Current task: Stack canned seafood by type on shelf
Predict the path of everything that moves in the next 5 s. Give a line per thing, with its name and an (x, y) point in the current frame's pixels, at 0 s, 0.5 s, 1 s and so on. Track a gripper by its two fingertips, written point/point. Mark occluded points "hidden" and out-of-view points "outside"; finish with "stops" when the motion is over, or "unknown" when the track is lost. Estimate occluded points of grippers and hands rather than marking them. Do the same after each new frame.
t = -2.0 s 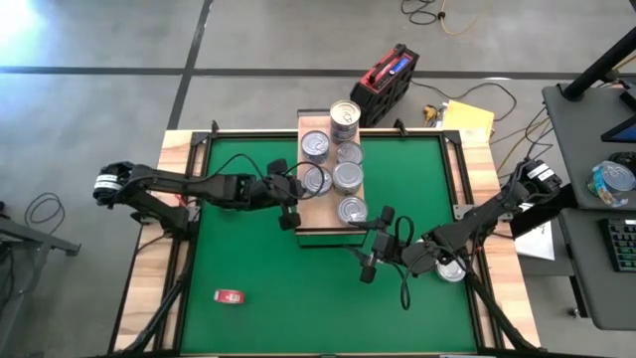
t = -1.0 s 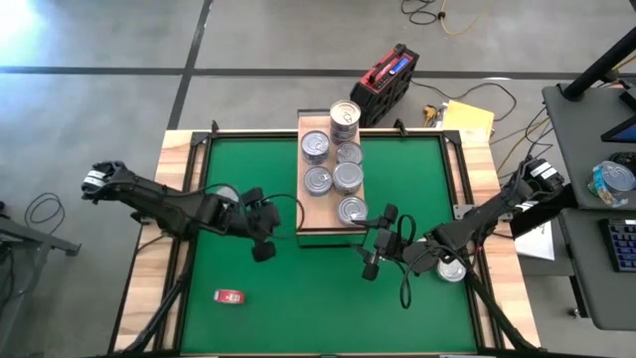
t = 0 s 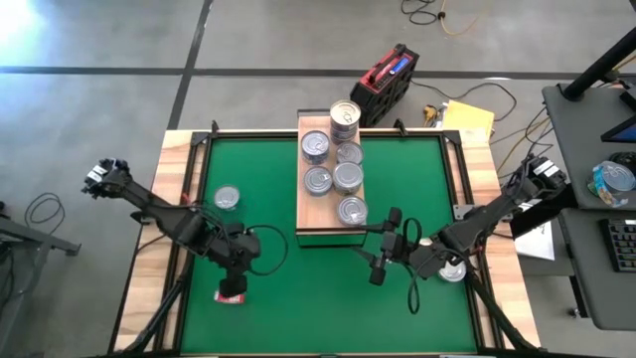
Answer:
red-labeled tuna can: (229, 296) (229, 296) hidden hidden hidden hidden hidden hidden hidden (269, 267) (269, 263)
robot's left gripper: (250, 268)/(250, 268) (235, 288)/(234, 295) (223, 291)/(222, 311) (222, 290)/(221, 310) (222, 289)/(221, 309) (229, 288)/(227, 308) (237, 292)/(233, 310) (232, 298)/(230, 306) (262, 281)/(261, 289) (271, 261)/(273, 268) (271, 256)/(273, 262)
robot's right gripper: (349, 245)/(355, 228) (350, 246)/(356, 228) (354, 255)/(359, 237) (354, 256)/(359, 237) (354, 256)/(359, 237) (354, 256)/(359, 237) (355, 256)/(359, 237) (355, 256)/(359, 237) (353, 250)/(357, 234) (350, 179)/(350, 179) (356, 117)/(356, 117)

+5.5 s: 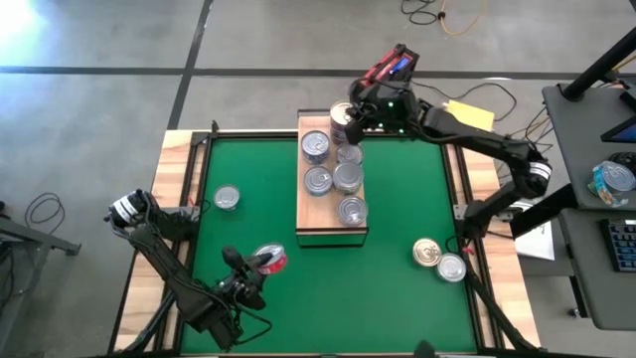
red-labeled tuna can: (270, 260) (274, 261) (278, 262) (281, 264) (285, 254) (286, 256) (286, 259) (286, 258) (286, 257) stops
robot's left gripper: (272, 255)/(275, 261) (274, 257)/(277, 264) (280, 265)/(282, 271) (285, 261)/(286, 266) (289, 252)/(290, 257) (289, 255)/(290, 261) (288, 255)/(290, 262) (289, 255)/(291, 261) (289, 254)/(291, 259) (293, 255)/(294, 259) (295, 253)/(296, 258)
robot's right gripper: (346, 111)/(346, 111) (344, 126)/(344, 126) (343, 189)/(343, 189) (343, 235)/(343, 235) (339, 194)/(339, 192) (341, 118)/(341, 118) (349, 113)/(349, 113) (338, 135)/(338, 135) (333, 222)/(333, 221) (324, 256)/(323, 255) (310, 267)/(308, 255)

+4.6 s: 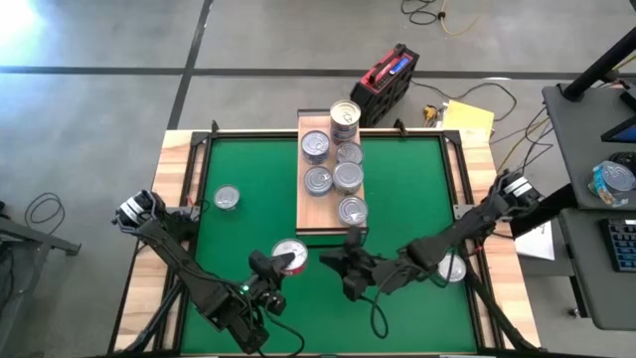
red-labeled tuna can: (290, 257) (291, 256) (293, 256) (299, 249) (312, 232) (325, 214) (349, 208) (360, 203) (371, 196) (354, 159) (364, 180)
robot's left gripper: (294, 254)/(294, 259) (296, 252)/(297, 257) (298, 254)/(299, 259) (300, 257)/(301, 262) (301, 254)/(303, 262) (291, 238)/(294, 244) (285, 232)/(289, 238) (274, 222)/(279, 231) (266, 206)/(272, 214) (268, 170)/(273, 177) (332, 190)/(333, 202)
robot's right gripper: (320, 258)/(320, 255) (309, 267)/(308, 252) (306, 272)/(304, 255) (305, 267)/(303, 255) (307, 260)/(306, 253) (329, 223)/(330, 217) (357, 214)/(357, 207) (364, 213)/(364, 207) (373, 206)/(375, 200) (359, 171)/(362, 161) (369, 189)/(371, 180)

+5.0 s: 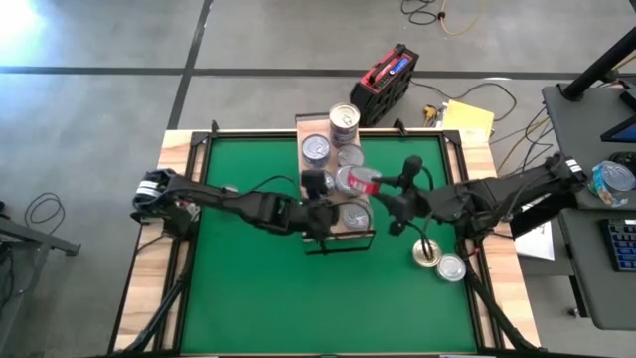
red-labeled tuna can: (364, 180) (364, 209) (369, 209) (365, 211) (364, 214) stops
robot's left gripper: (332, 190)/(333, 202) (316, 197)/(318, 210) (287, 189)/(291, 202) stops
robot's right gripper: (369, 189)/(371, 180) (370, 216)/(370, 208) (375, 219)/(374, 212) (370, 220)/(370, 214) (372, 221)/(371, 218) (369, 228)/(369, 222) (367, 223)/(367, 217) (366, 222)/(366, 215) (366, 221)/(365, 214) (365, 224)/(364, 213) (362, 228)/(362, 212)

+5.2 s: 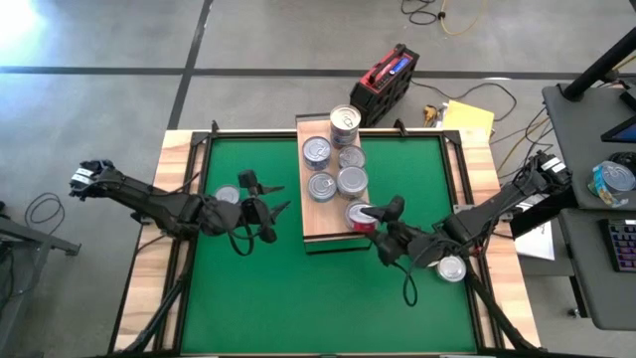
robot's left gripper: (286, 188)/(290, 201) (310, 218)/(310, 232) (330, 223)/(330, 224) (347, 229)/(347, 229) (350, 234)/(350, 234) (357, 229)/(357, 229) (355, 221)/(356, 221) (333, 223)/(333, 223) (306, 212)/(306, 212) (295, 202)/(295, 202) (295, 205)/(295, 205)
robot's right gripper: (360, 229)/(361, 210) (358, 226)/(360, 206) (358, 227)/(359, 207) (357, 230)/(358, 210) (357, 230)/(358, 211) (357, 231)/(357, 211) (356, 232)/(357, 210) (368, 211)/(376, 194) (397, 204)/(397, 204) (384, 205)/(384, 205) (376, 209)/(376, 209)

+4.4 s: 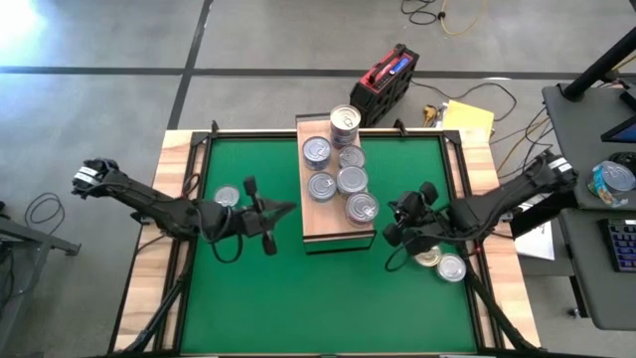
robot's left gripper: (296, 205)/(296, 205) (295, 205)/(295, 205) (296, 206)/(296, 206) (296, 230)/(296, 230) (301, 254)/(301, 254) (306, 249)/(306, 249) (305, 245)/(305, 245) (302, 239)/(302, 239) (300, 238)/(300, 238) (295, 246)/(295, 246) (277, 233)/(277, 233)
robot's right gripper: (389, 204)/(389, 204) (378, 206)/(378, 206) (373, 211)/(373, 211) (385, 209)/(385, 209) (388, 229)/(388, 229) (385, 231)/(385, 230) (384, 231)/(384, 231) (384, 230)/(384, 229) (384, 229)/(384, 229) (386, 225)/(386, 225) (390, 223)/(390, 223)

